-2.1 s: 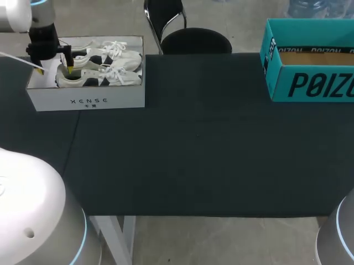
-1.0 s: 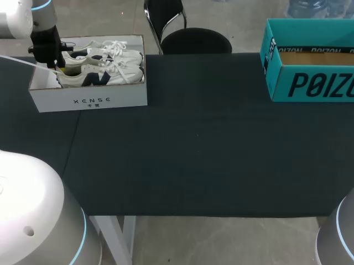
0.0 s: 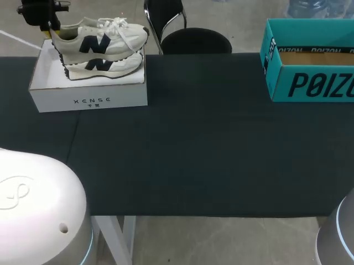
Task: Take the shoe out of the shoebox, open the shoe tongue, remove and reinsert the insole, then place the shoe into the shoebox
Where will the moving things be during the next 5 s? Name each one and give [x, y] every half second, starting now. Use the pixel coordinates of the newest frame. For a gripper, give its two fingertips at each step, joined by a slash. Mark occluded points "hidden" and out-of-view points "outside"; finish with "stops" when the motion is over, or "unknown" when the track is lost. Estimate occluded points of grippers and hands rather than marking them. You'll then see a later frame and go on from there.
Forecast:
white sneaker with black logo: [100, 43] [130, 74] [159, 106] [190, 133] [209, 136] [219, 140] [222, 145] [223, 148] stops
robot's left gripper: [56, 36]/[53, 36] [79, 49]/[75, 49] [110, 88]/[106, 88] [140, 116]/[136, 116] [162, 122]/[159, 121] [177, 130]/[174, 130] [180, 135]/[177, 134] [186, 118]/[165, 118] [147, 91]/[119, 93] [140, 93]/[114, 99] [140, 94]/[114, 100]

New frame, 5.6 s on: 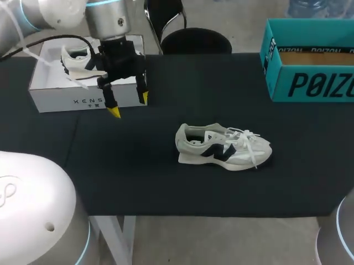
robot's left gripper: [141, 105]/[119, 116] [137, 122]/[121, 140] [137, 133]/[129, 153] [146, 141]/[141, 163] [155, 132]/[150, 154] [172, 130]/[166, 151] [179, 142]/[172, 162] [180, 140]/[177, 162] [181, 138]/[180, 160] [184, 143]/[183, 165] [187, 143]/[187, 161]

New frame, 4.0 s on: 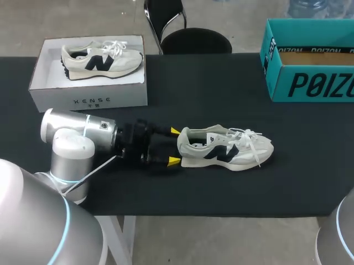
robot's left gripper: [181, 138]/[180, 160] [184, 143]/[183, 165] [187, 143]/[187, 161] stops
robot's right gripper: outside outside outside outside [340, 111]/[353, 115] [264, 116]/[295, 121] [233, 132]/[266, 131] [228, 131]/[262, 131] [209, 131]/[241, 133] [204, 134]/[235, 135] [205, 133]/[235, 134]

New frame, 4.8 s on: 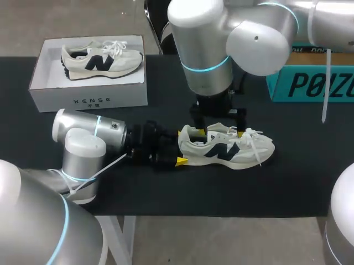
robot's right gripper: [207, 134]/[237, 136] [198, 132]/[227, 131] [199, 138]/[227, 137] [199, 136]/[227, 133] [199, 140]/[226, 137] [199, 141]/[226, 137] [202, 141]/[227, 137] [211, 139]/[218, 138] [199, 139]/[225, 134] [198, 140]/[224, 134] [206, 142]/[217, 140]

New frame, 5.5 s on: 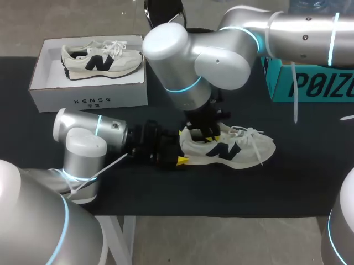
robot's right gripper: [214, 140]/[216, 140] [211, 138]/[225, 135] [208, 135]/[221, 132] [209, 138]/[221, 136] [217, 136]/[219, 136] [223, 134]/[228, 133] [226, 132]/[232, 131] [224, 131]/[231, 129] [226, 129]/[227, 128] [234, 127]/[235, 127] [239, 124]/[240, 124]

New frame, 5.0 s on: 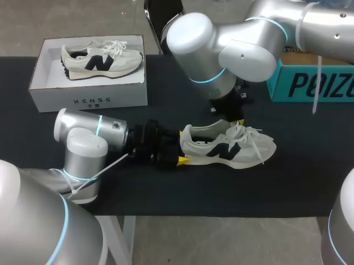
robot's right gripper: [239, 124]/[240, 124] [245, 119]/[245, 119] [240, 118]/[254, 117] [225, 112]/[252, 109] [203, 120]/[231, 107] [208, 126]/[226, 106] [208, 138]/[213, 113] [208, 134]/[214, 122] [204, 135]/[205, 124] [206, 141]/[205, 119] [210, 136]/[210, 133]

